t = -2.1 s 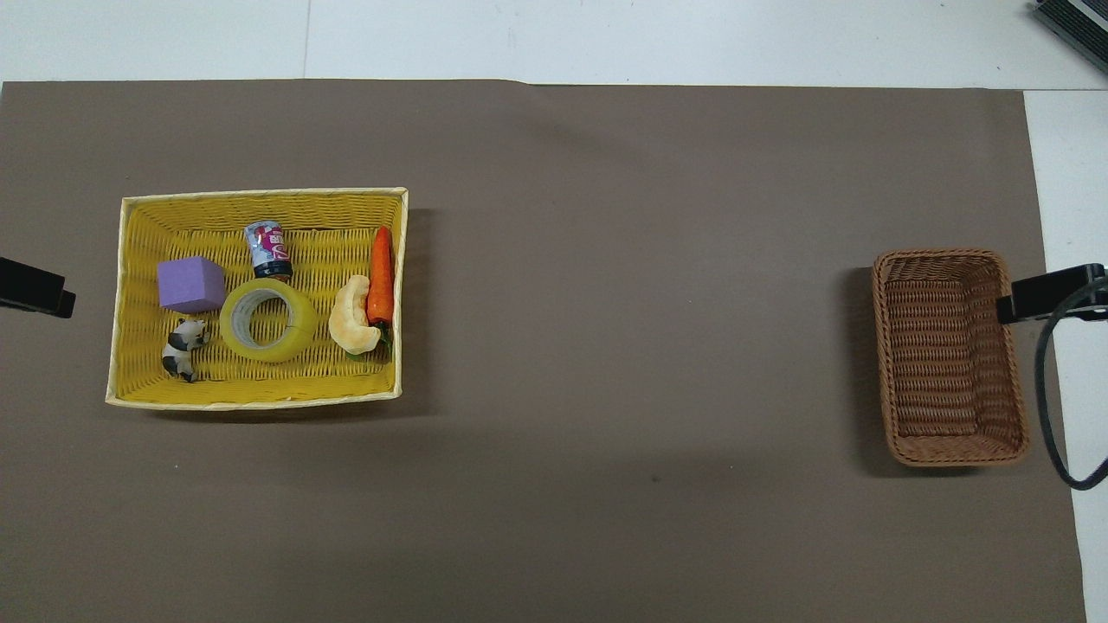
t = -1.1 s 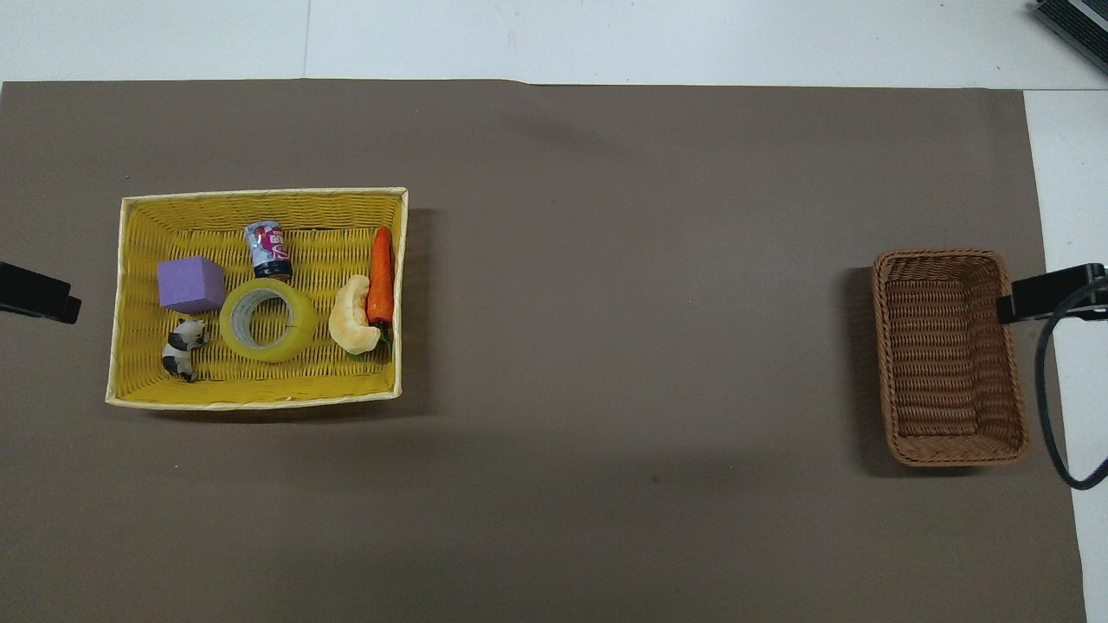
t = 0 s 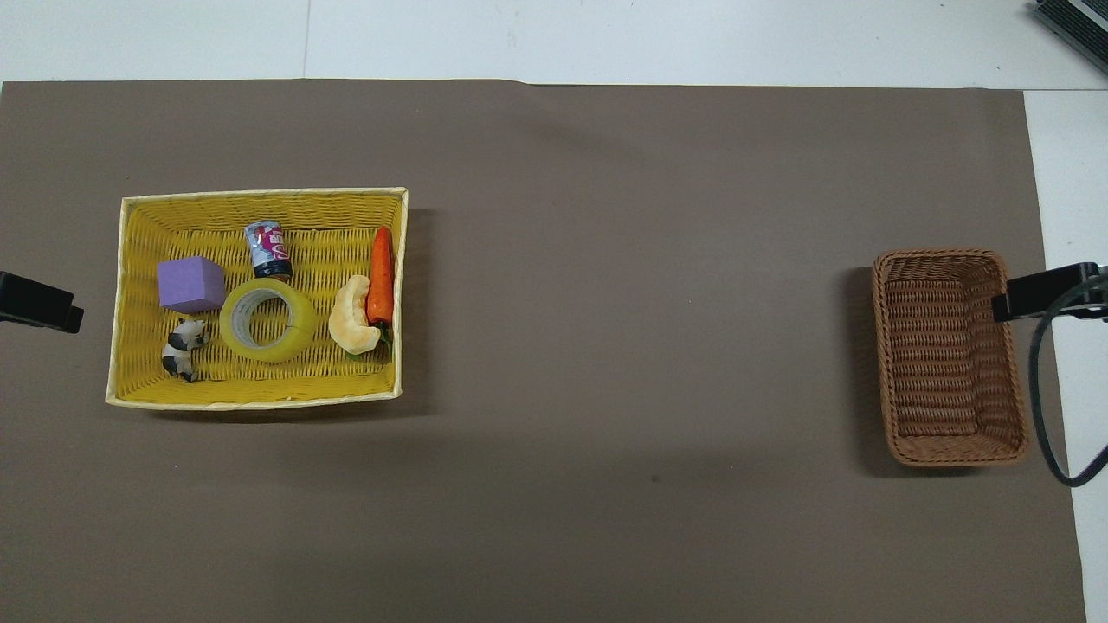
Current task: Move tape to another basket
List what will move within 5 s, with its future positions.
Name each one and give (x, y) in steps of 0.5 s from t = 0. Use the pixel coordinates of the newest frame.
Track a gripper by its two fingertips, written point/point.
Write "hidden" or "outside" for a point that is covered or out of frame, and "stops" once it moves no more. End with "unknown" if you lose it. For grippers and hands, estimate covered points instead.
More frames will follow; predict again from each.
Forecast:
robot's left gripper: (68, 318)/outside (74, 328)/outside (89, 323)/outside (122, 316)/(27, 330) (163, 318)/(80, 336) (205, 324)/(133, 346) (250, 319)/(191, 347) (255, 325)/(208, 351) (256, 332)/(225, 349) (249, 337)/(237, 344) (235, 312)/(221, 318)

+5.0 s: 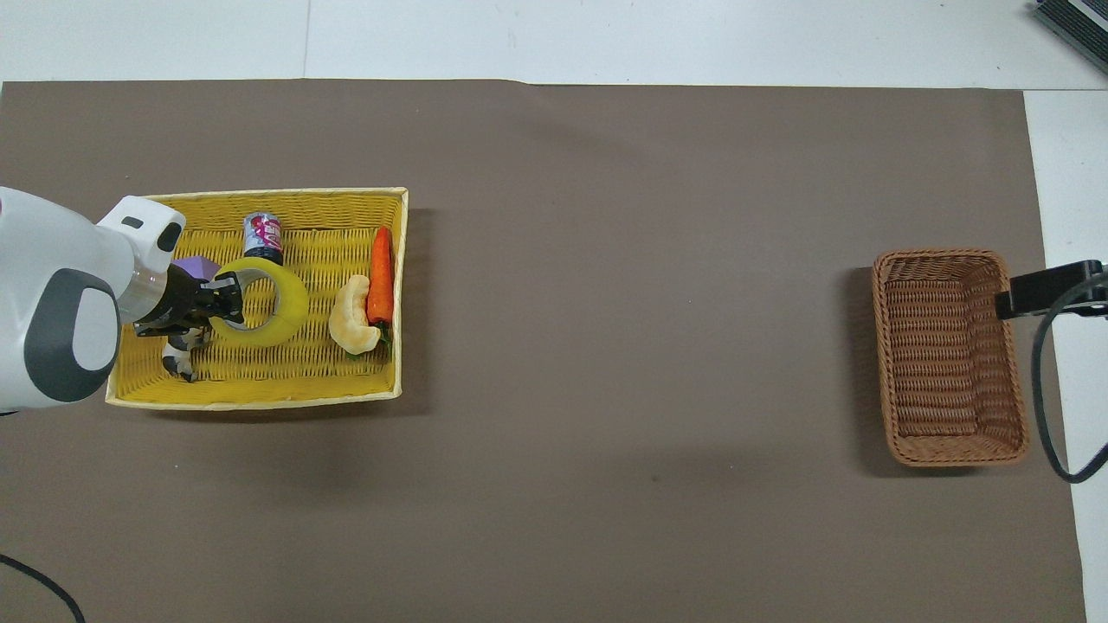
yellow tape roll: (256, 303) (232, 277) (158, 261) (140, 272) (151, 279) (310, 318) (463, 359) (535, 367) (551, 362) stops
robot's left gripper: (235, 312)/(221, 318) (199, 284)/(183, 290) (126, 273)/(107, 278) (106, 280)/(85, 281) (156, 289)/(137, 290) (287, 320)/(271, 320) (437, 356)/(420, 355) (513, 370)/(495, 370) (524, 366)/(507, 368) (530, 371)/(513, 373) (533, 369)/(510, 373)
robot's right gripper: (1106, 307)/(1005, 306) outside/(1015, 299) (1003, 278)/(914, 280) (849, 270)/(766, 266) (806, 270)/(726, 254) (723, 305)/(644, 276) (634, 354)/(550, 328) (629, 384)/(546, 361) (637, 408)/(556, 389) (609, 407)/(561, 393) (610, 408)/(562, 392)

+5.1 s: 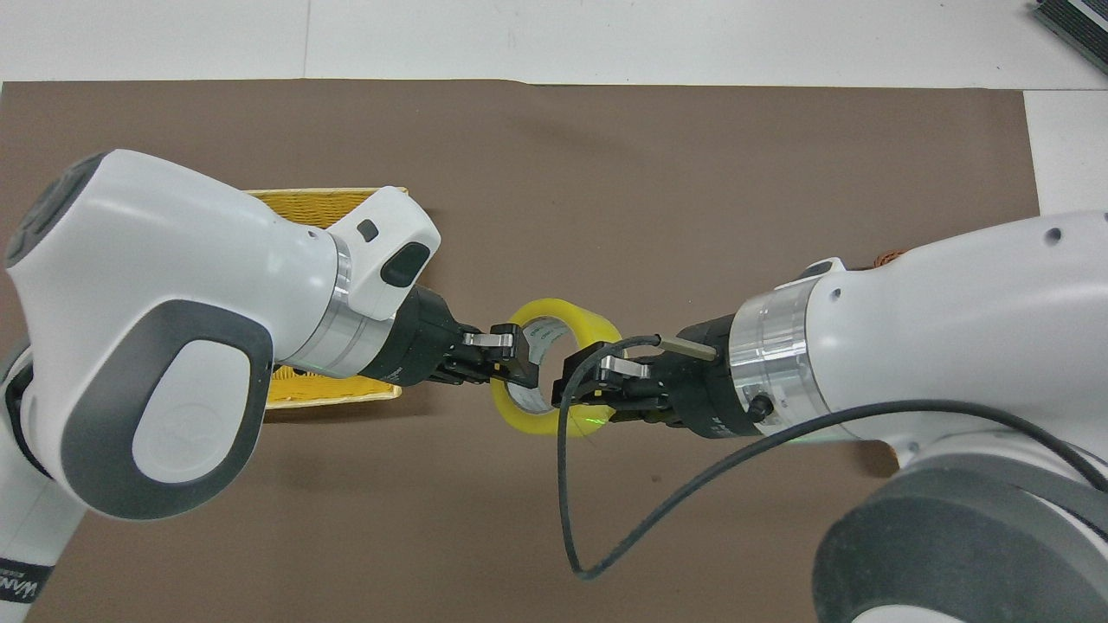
yellow tape roll: (556, 365) (587, 358) (764, 321) (927, 310) (963, 359) (960, 367) (957, 370) (966, 368) stops
robot's left gripper: (535, 366)/(505, 371) (487, 319)/(415, 346) (359, 281)/(284, 308) (190, 282)/(106, 300) (92, 313)/outside (66, 318)/outside stops
robot's right gripper: (611, 409)/(564, 393) (632, 395)/(586, 378) (825, 310)/(786, 293) (996, 347)/(964, 336) (1009, 378)/(977, 370) (1002, 385)/(972, 378) (1002, 387)/(964, 378) (1033, 330)/(977, 323) (999, 292)/(924, 282) (964, 324)/(874, 307) (1106, 347)/(995, 324)

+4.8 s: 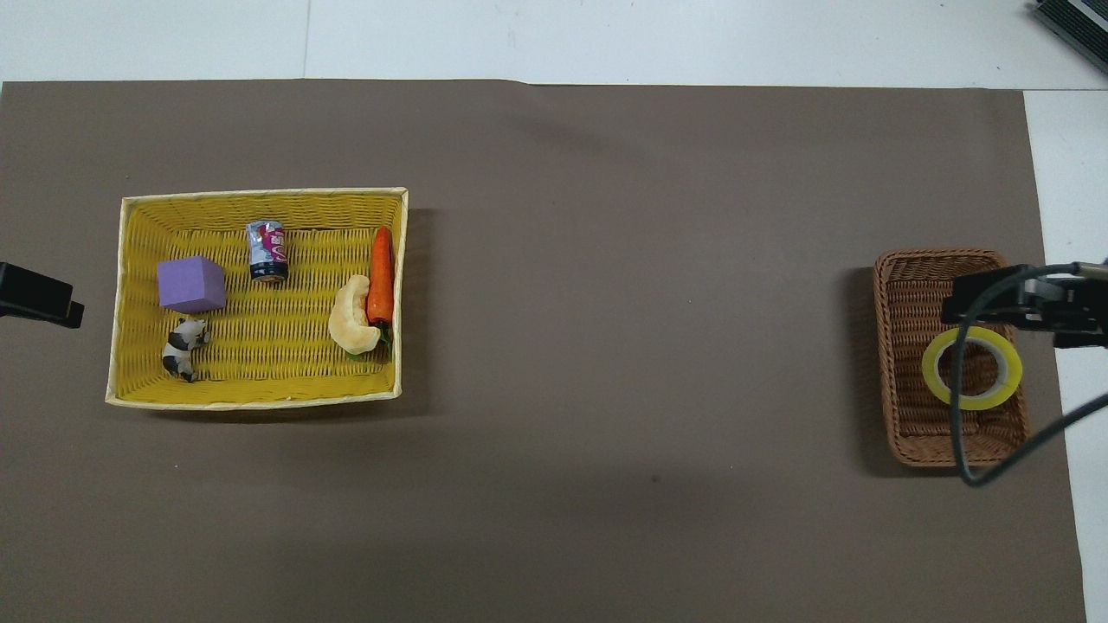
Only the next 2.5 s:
robot's right gripper: (1061, 334)/(955, 312) outside/(1000, 345) outside/(1014, 336) outside/(1023, 335) stops

